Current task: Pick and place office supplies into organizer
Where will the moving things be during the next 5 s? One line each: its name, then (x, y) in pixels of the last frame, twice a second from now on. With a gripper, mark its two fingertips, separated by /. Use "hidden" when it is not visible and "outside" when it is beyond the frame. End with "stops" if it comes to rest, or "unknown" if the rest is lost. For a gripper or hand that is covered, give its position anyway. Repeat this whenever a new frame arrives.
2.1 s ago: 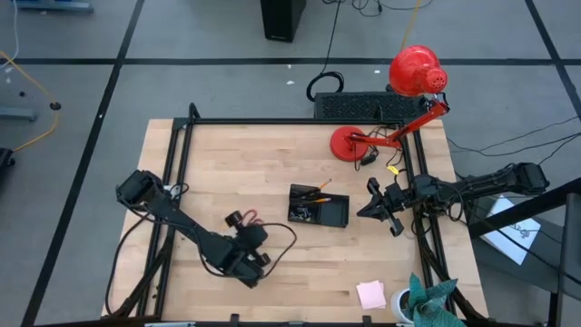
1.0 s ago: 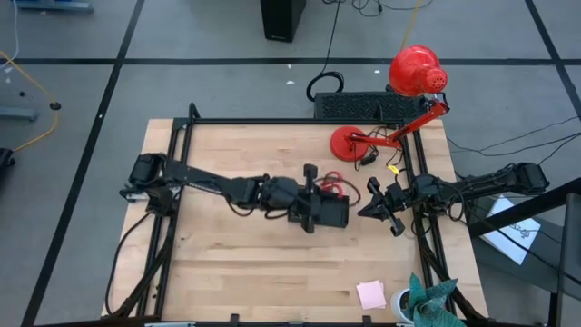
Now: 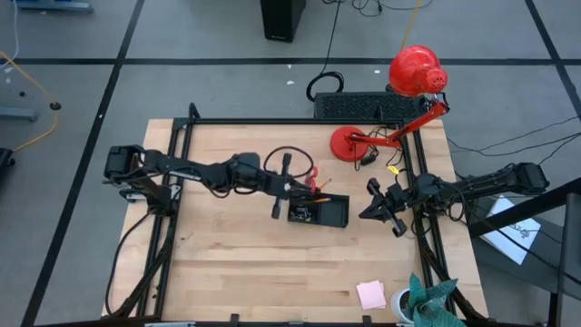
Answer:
robot's left gripper: (312, 191)/(312, 192) (314, 190)/(314, 190) (316, 192)/(316, 193) (318, 194)/(318, 194) (318, 195)/(318, 195) (313, 201)/(313, 203) (286, 256)/(286, 256) (285, 249)/(285, 249) stops
robot's right gripper: (360, 216)/(360, 216) (359, 213)/(359, 213) (359, 213)/(359, 213) (359, 213)/(359, 213) (359, 213)/(359, 213) (358, 214)/(358, 214) (358, 215)/(358, 215) (357, 216)/(357, 216) (354, 227)/(353, 224) (356, 281)/(354, 277) (368, 301)/(367, 301)

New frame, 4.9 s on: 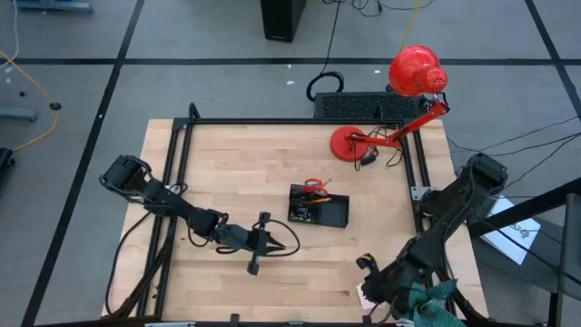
pink sticky note pad: (371, 295) (371, 295) hidden (344, 282) (328, 258) (330, 256) (330, 255) (330, 254) (327, 251) stops
robot's right gripper: (366, 300)/(365, 298) (371, 303)/(371, 303) (367, 299)/(367, 299) (340, 276)/(340, 276) (327, 258)/(326, 258) (333, 278)/(328, 265) (339, 272)/(334, 262) (337, 267)/(334, 258) (337, 260)/(337, 260) (331, 266)/(331, 265) (328, 262)/(325, 249)

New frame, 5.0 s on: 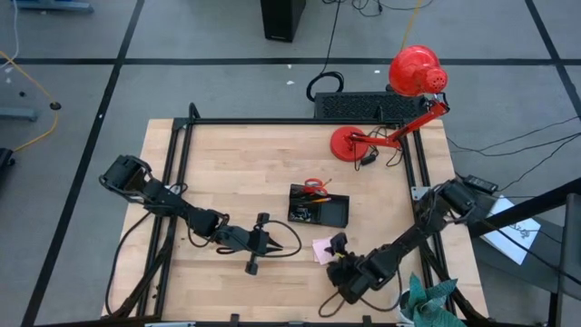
pink sticky note pad: (326, 251) (324, 248) (325, 239) (325, 238) (326, 238) (324, 240) (318, 248) (322, 255) (323, 257) stops
robot's left gripper: (283, 248)/(283, 250) (283, 248)/(282, 250) (283, 248)/(282, 250) (283, 248)/(283, 250) (292, 249)/(292, 251) (303, 255)/(302, 257) (302, 245)/(302, 247) (298, 257)/(298, 259) (301, 251)/(301, 253) (308, 243)/(308, 244) (316, 250)/(315, 251)
robot's right gripper: (328, 262)/(325, 249) (331, 254)/(328, 245) (329, 247)/(329, 247) (324, 258)/(324, 258) (331, 252)/(331, 252) (328, 235)/(328, 235) (323, 252)/(323, 252) (325, 258)/(325, 257) (333, 271)/(330, 259) (339, 269)/(336, 256) (337, 268)/(334, 256)

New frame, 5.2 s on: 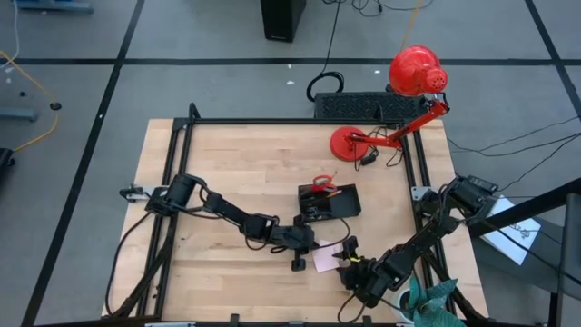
pink sticky note pad: (327, 256) (327, 255) (328, 265) (331, 259) (334, 250) (342, 236) (347, 214) (343, 199) (339, 191) (336, 191) (335, 194)
robot's left gripper: (315, 250)/(315, 252) (315, 251)/(315, 253) (315, 252)/(315, 253) (314, 252)/(314, 254) (308, 251)/(308, 252) (300, 226)/(300, 228) (291, 245)/(291, 247) (288, 244)/(288, 246) (286, 239)/(286, 241) stops
robot's right gripper: (335, 268)/(333, 256) (333, 260)/(333, 259) (332, 264)/(332, 264) (334, 255)/(334, 254) (342, 241)/(342, 241) (346, 241)/(346, 241) (351, 213)/(351, 213) (345, 203)/(346, 203) (343, 189)/(343, 189) (341, 194)/(341, 193) (338, 198)/(338, 196)

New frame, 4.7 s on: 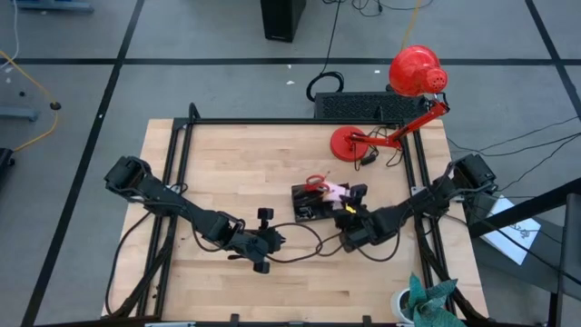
red-handled scissors: (314, 185) (313, 186) (313, 186) (313, 186) (313, 186) (313, 186) (313, 186) (313, 186) (311, 192) (310, 218) (310, 219)
pink sticky note pad: (335, 193) (334, 196) (334, 200) (333, 201) (334, 202) (336, 203) (335, 203) (333, 202) (332, 203) (331, 209) (330, 208)
black desk organizer: (321, 202) (321, 202) (320, 203) (320, 203) (320, 203) (320, 203) (320, 203) (320, 202) (318, 204) (316, 214) (316, 215)
robot's right gripper: (339, 196)/(339, 196) (337, 198)/(338, 196) (335, 203)/(335, 200) (335, 202)/(335, 199) (333, 202)/(334, 200) (337, 207)/(337, 206) (338, 207)/(338, 205) (337, 198)/(337, 198) (337, 206)/(337, 204) (335, 215)/(334, 206) (331, 214)/(330, 206)

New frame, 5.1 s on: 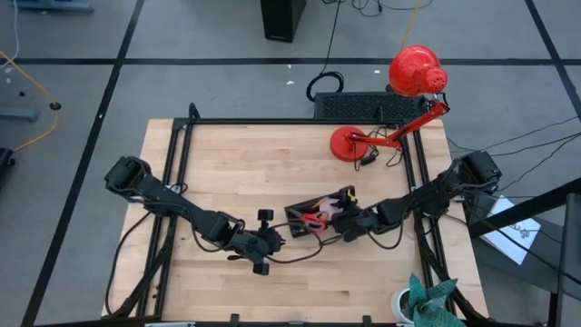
red-handled scissors: (310, 219) (308, 209) (308, 206) stops
robot's right gripper: (331, 213)/(331, 205) (330, 210)/(330, 203) (329, 211)/(328, 202) (334, 212)/(333, 202) (332, 215)/(331, 209) (332, 212)/(331, 211) (331, 213)/(331, 210) (331, 218)/(329, 208) (332, 211)/(331, 204) (331, 197)/(331, 197) (329, 207)/(329, 207)

